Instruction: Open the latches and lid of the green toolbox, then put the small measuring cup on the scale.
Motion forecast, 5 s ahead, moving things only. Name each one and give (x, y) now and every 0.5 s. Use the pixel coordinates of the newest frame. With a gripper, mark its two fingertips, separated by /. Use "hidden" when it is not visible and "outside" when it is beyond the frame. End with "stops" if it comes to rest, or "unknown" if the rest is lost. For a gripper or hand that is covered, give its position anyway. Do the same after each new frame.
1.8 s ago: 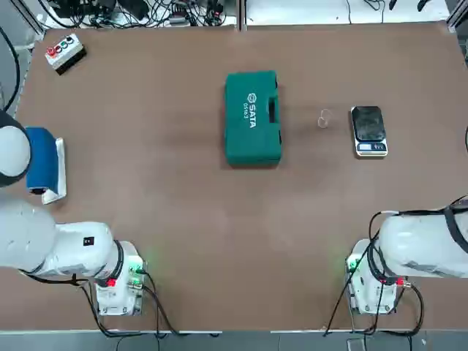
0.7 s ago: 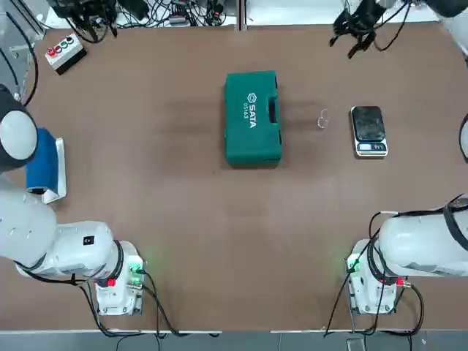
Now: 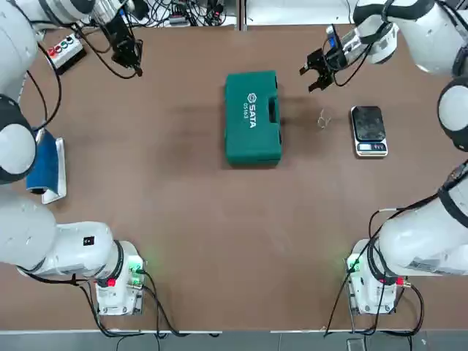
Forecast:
green toolbox: (253, 118) (253, 118) (253, 118) (253, 118) (253, 118) (252, 117) (252, 115) (250, 112) (250, 110) stops
left gripper: (141, 64)/(140, 75) (162, 79)/(164, 90) (168, 84)/(170, 95) (174, 90)/(175, 100) (179, 94)/(180, 104) (181, 95)/(181, 105) (181, 94)/(181, 105) (181, 93)/(181, 103) (181, 91)/(182, 101) (181, 91)/(183, 101) (186, 93)/(187, 103)
right gripper: (301, 73)/(309, 91) (290, 86)/(295, 102) (284, 90)/(289, 105) (278, 94)/(282, 109) (274, 99)/(277, 109) (273, 101)/(275, 106) (272, 97)/(274, 102) (270, 89)/(272, 94) (266, 82)/(268, 87) (259, 78)/(261, 87) (251, 70)/(252, 80)

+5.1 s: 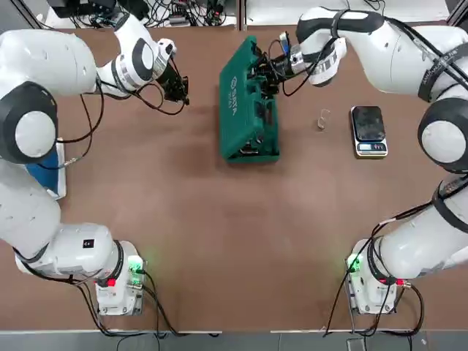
green toolbox: (248, 108) (247, 108) (246, 108) (238, 109) (232, 110) (230, 111) (228, 112) (226, 113) stops
left gripper: (187, 94)/(188, 104) (188, 94)/(190, 103) (188, 94)/(191, 101) (190, 90)/(193, 97) (191, 88)/(193, 95) (189, 91)/(190, 99) (185, 95)/(186, 102) (181, 98)/(181, 105) (179, 101)/(179, 108) (176, 103)/(177, 110) (176, 105)/(177, 112)
right gripper: (249, 68)/(250, 78) (239, 56)/(240, 69) (228, 43)/(230, 60) (219, 51)/(225, 69) (221, 55)/(231, 75) (253, 42)/(268, 62) (309, 28)/(331, 38) (365, 13)/(393, 15) outside outside (365, 11)/(393, 12)

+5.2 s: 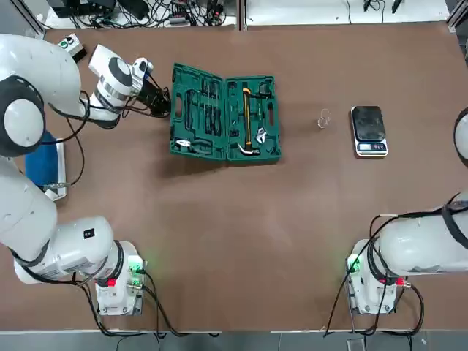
left gripper: (176, 106)/(177, 113) (176, 111)/(176, 118) (176, 116)/(177, 123) (177, 119)/(177, 126) (171, 117)/(172, 125) (155, 111)/(158, 120) (134, 87)/(131, 95) (108, 54)/(96, 58) outside outside outside
right gripper: (365, 11)/(393, 12) (337, 46)/(363, 48) (323, 80)/(345, 81) (318, 97)/(339, 98) (313, 107)/(332, 109) (312, 111)/(328, 114) (313, 113)/(326, 116) (314, 115)/(324, 117) (317, 116)/(324, 118) stops

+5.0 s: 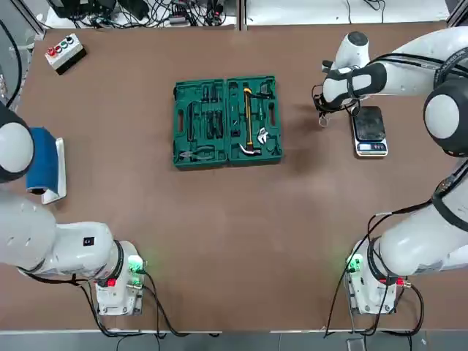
small clear measuring cup: (325, 118) (326, 115) (328, 112) (349, 104) (366, 106) (371, 114) stops
right gripper: (320, 116)/(324, 117) (322, 113)/(326, 114) (324, 110)/(328, 110) (345, 102)/(349, 102) (362, 103)/(367, 104) (367, 112)/(372, 113) (367, 116)/(371, 116) (365, 117)/(374, 118) (368, 112)/(378, 114) (373, 80)/(389, 80) (379, 48)/(401, 45)

